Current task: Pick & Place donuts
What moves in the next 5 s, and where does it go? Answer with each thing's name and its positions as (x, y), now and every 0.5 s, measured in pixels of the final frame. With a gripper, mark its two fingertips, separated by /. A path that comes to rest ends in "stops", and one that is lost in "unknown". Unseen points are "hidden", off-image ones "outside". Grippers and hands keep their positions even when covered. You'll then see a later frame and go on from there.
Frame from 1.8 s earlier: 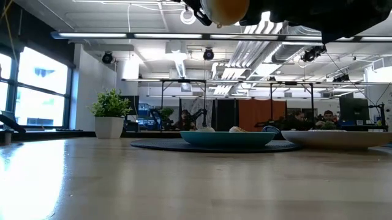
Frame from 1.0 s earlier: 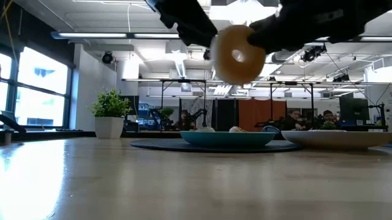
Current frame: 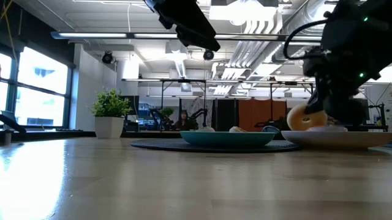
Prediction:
white iced donut: hidden hidden hidden hidden hidden hidden hidden hidden (33, 87) (170, 4) (185, 15)
robot's left gripper: (217, 49)/(213, 38) (216, 48)/(212, 37) (215, 50)/(209, 39) (177, 56)/(165, 44) (111, 47)/(100, 39) (37, 71)/(25, 58) outside outside (48, 85)/(47, 84) (177, 25)/(177, 15) (184, 41)/(184, 32)
robot's right gripper: (306, 110)/(306, 109) (305, 122)/(303, 116) (297, 109)/(294, 100) (263, 64)/(258, 65) (239, 76)/(235, 78) (229, 59)/(226, 62) (237, 60)/(225, 57) (233, 53)/(221, 51) (223, 2)/outside (227, 16)/outside (226, 7)/outside

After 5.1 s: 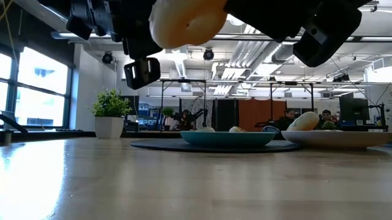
white iced donut: (189, 18) (190, 14) (217, 67) (272, 73) (340, 114) (369, 109) (370, 119) (369, 123) (369, 125) stops
robot's left gripper: (186, 40)/(186, 31) (190, 39)/(190, 24) (191, 70)/(192, 41) (191, 83)/(196, 61) (190, 86)/(193, 64) (190, 87)/(192, 64) (188, 85)/(189, 61) (187, 82)/(186, 54) (193, 73)/(190, 45) (193, 74)/(190, 45) (192, 65)/(185, 38)
robot's right gripper: (227, 5)/outside (225, 4)/outside (231, 54)/(229, 53) (275, 57)/(275, 56) (334, 98)/(334, 97) (364, 92)/(364, 91) (364, 104)/(365, 100) (362, 110)/(362, 104) (362, 116)/(361, 110) (364, 116)/(360, 110) (355, 99)/(352, 94)

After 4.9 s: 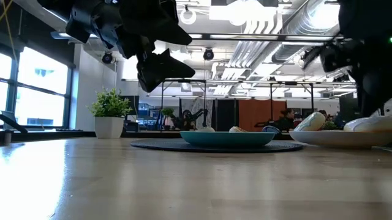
robot's left gripper: (192, 73)/(190, 45) (156, 14)/outside (102, 2)/outside (95, 29)/(82, 15) (82, 19)/(66, 3) (89, 20)/(74, 6) (91, 17)/(75, 3) (90, 22)/(73, 7) (94, 37)/(78, 24) (98, 49)/(85, 39) (100, 50)/(88, 43)
robot's right gripper: (366, 113)/(362, 107) (304, 36)/(301, 33) (306, 14)/(304, 16) (316, 10)/(313, 13) (320, 25)/(317, 28) (328, 22)/(322, 26) (326, 35)/(320, 37) (322, 41)/(317, 43) (314, 48)/(312, 49) (316, 44)/(313, 46) (321, 35)/(317, 37)

